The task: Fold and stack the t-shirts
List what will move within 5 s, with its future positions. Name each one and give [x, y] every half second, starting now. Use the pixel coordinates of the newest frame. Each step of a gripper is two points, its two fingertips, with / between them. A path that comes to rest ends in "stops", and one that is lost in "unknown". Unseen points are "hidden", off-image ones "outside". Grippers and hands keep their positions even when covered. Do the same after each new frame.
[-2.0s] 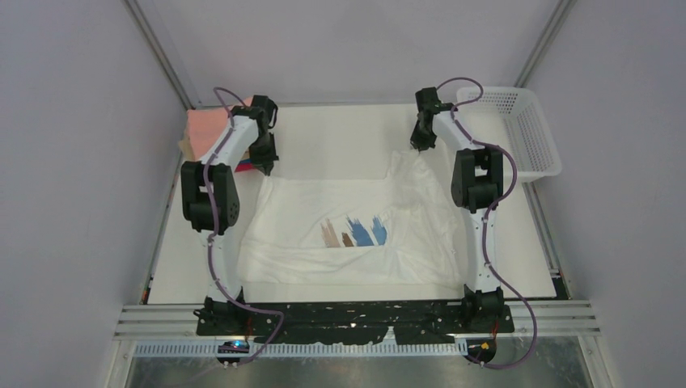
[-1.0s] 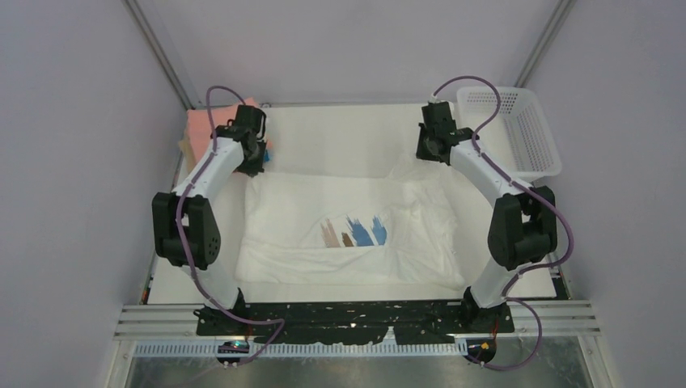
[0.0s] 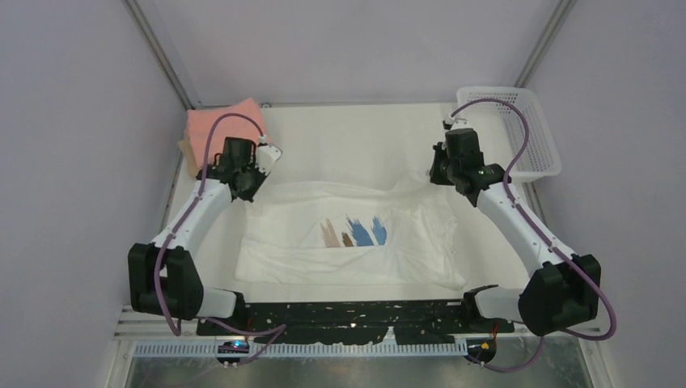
robot's left gripper: [249, 191]/[250, 192] [248, 206]/[248, 207] [245, 212]/[245, 212] [248, 214]/[248, 215] [254, 224]/[254, 225] [220, 210]/[252, 222] [244, 189]/[278, 192] [260, 205]/[290, 200] [261, 212]/[291, 207] [269, 218]/[297, 212] [260, 247]/[289, 240]
robot's right gripper: [432, 173]/[433, 173] [434, 187]/[436, 187] [440, 197]/[441, 197] [439, 207]/[441, 207] [437, 231]/[440, 231] [434, 241]/[458, 250] [409, 217]/[437, 220] [390, 244]/[417, 239] [388, 263]/[416, 254] [391, 256]/[420, 252] [397, 250]/[425, 250]

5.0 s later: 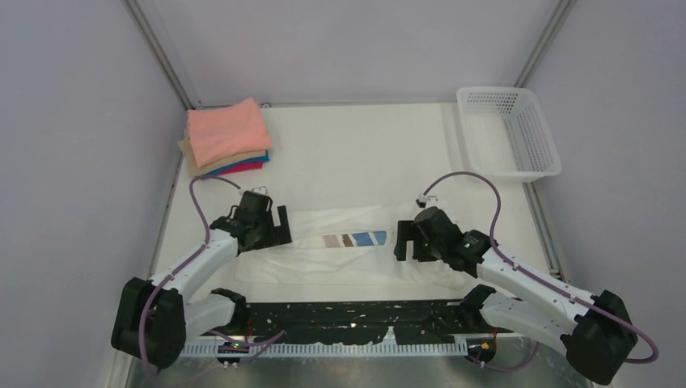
white t-shirt with blue and brown print: [352, 245] [352, 243] [343, 215] [336, 204] [325, 210] [325, 212] [325, 212] [325, 212] [325, 212] stops
robot's left gripper: [260, 244]/[289, 238] [261, 250]/[290, 243] [279, 252]/[306, 243] [305, 263]/[329, 252] [329, 272]/[356, 263] [294, 267]/[323, 261] [279, 280]/[301, 276] [292, 284]/[305, 283] [296, 288]/[298, 288] [300, 294]/[300, 294] [298, 299]/[299, 299]
robot's right gripper: [396, 251]/[425, 250] [406, 245]/[432, 256] [386, 172]/[409, 185] [347, 138]/[367, 149] [316, 139]/[337, 149] [326, 122]/[350, 126] [363, 186]/[392, 184] [368, 235]/[395, 229] [353, 282]/[377, 269] [349, 311]/[366, 299] [355, 304]/[356, 303]

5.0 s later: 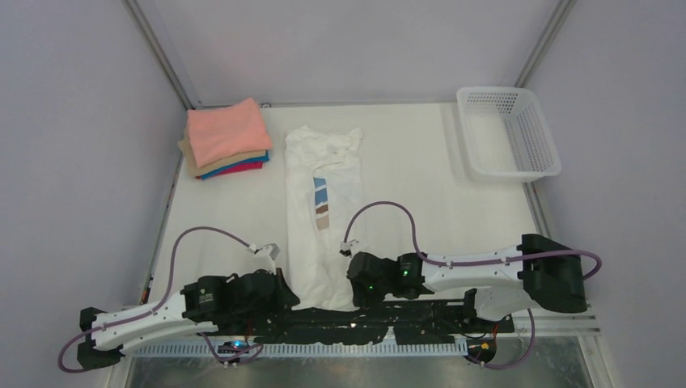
white t-shirt with blue and brown print: [323, 218] [323, 226] [323, 215] [324, 200] [324, 193] [323, 191] stops
robot's left gripper: [298, 299]/[298, 299] [291, 313]/[291, 313] [295, 283]/[296, 283] [294, 234]/[295, 234] [298, 202]/[298, 202] [293, 194]/[294, 194] [285, 191]/[298, 186] [261, 202]/[289, 190] [254, 232]/[280, 218] [248, 234]/[275, 220] [259, 237]/[285, 224]
robot's right gripper: [355, 304]/[356, 303] [363, 312]/[364, 312] [360, 276]/[361, 276] [356, 226]/[358, 225] [351, 193]/[352, 193] [347, 184]/[348, 184] [345, 181]/[352, 181] [339, 188]/[364, 182] [309, 210]/[331, 201] [299, 174]/[323, 171] [330, 162]/[356, 162]

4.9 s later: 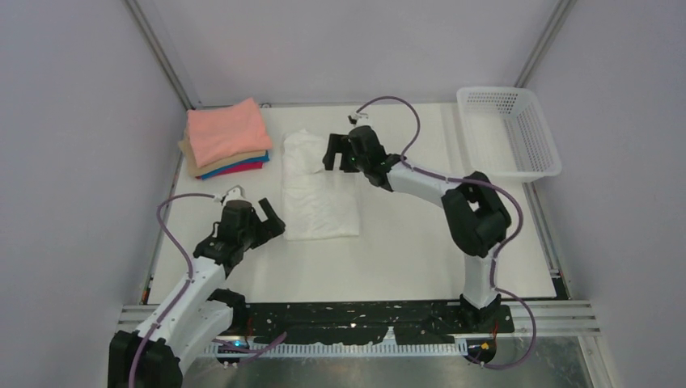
white t-shirt with blue and brown print: [322, 185] [322, 185] [322, 185] [322, 188] [328, 205] [338, 223] [338, 211] [337, 209] [338, 208] [339, 202] [339, 200]
robot's left gripper: [256, 237]/[282, 223] [273, 238]/[291, 228] [284, 233]/[285, 233] [286, 233]/[287, 233] [292, 248]/[293, 247] [289, 253]/[289, 253] [290, 217]/[291, 216] [295, 182]/[296, 182] [301, 175]/[302, 174] [304, 172]/[305, 171] [291, 173]/[314, 161]
robot's right gripper: [324, 159]/[349, 159] [352, 208]/[378, 208] [350, 230]/[366, 232] [355, 234]/[356, 235] [359, 247]/[360, 247] [367, 265]/[368, 265] [377, 218]/[378, 218] [377, 190]/[378, 191] [376, 185]/[377, 186] [378, 173]/[381, 174] [362, 156]/[383, 165]

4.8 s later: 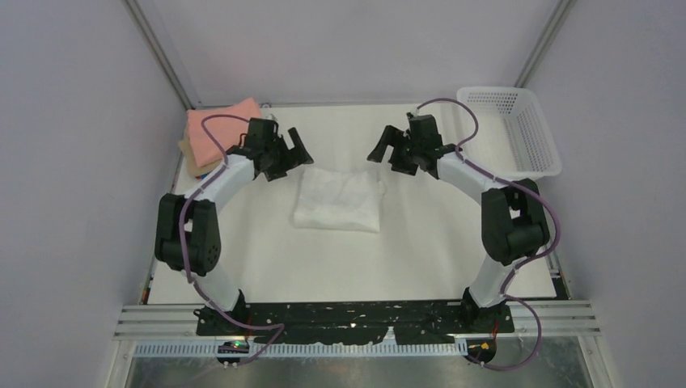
white t-shirt with blue and brown print: [339, 199] [338, 200] [339, 200] [339, 202] [339, 204] [336, 204] [334, 205] [335, 205] [335, 205] [317, 191] [290, 156]
robot's left gripper: [288, 173]/[312, 160] [307, 204]/[329, 193] [301, 211]/[324, 200] [315, 194]/[335, 187] [323, 213]/[341, 204] [309, 220]/[331, 212] [269, 196]/[294, 183] [281, 210]/[305, 199] [303, 208]/[309, 206] [292, 183]/[293, 183] [275, 133]/[276, 133]
robot's right gripper: [368, 159]/[391, 168] [337, 164]/[353, 174] [346, 176]/[363, 186] [337, 192]/[352, 201] [346, 208]/[357, 222] [356, 210]/[371, 222] [389, 179]/[410, 184] [403, 192]/[429, 199] [408, 194]/[434, 202] [411, 196]/[438, 204] [413, 201]/[441, 207]

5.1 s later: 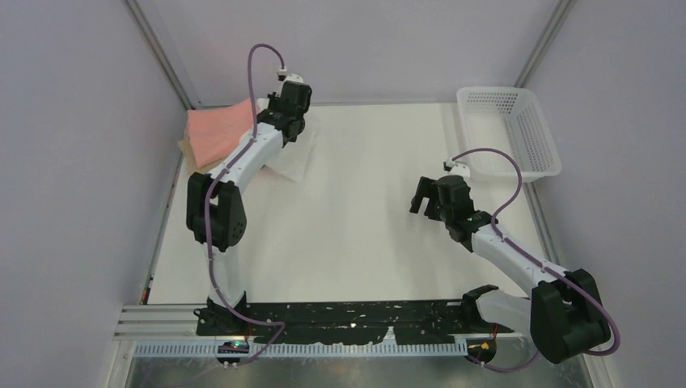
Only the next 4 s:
white t-shirt with blue and brown print: [282, 144] [253, 122] [236, 117] [228, 118] [227, 122] [226, 126] stops
robot's left gripper: [267, 121]/[268, 121] [240, 96]/[241, 96] [217, 92]/[218, 91] [200, 108]/[201, 108] [193, 118]/[194, 118] [180, 135]/[206, 123] [180, 112]/[209, 95] [256, 190]/[286, 181] unknown

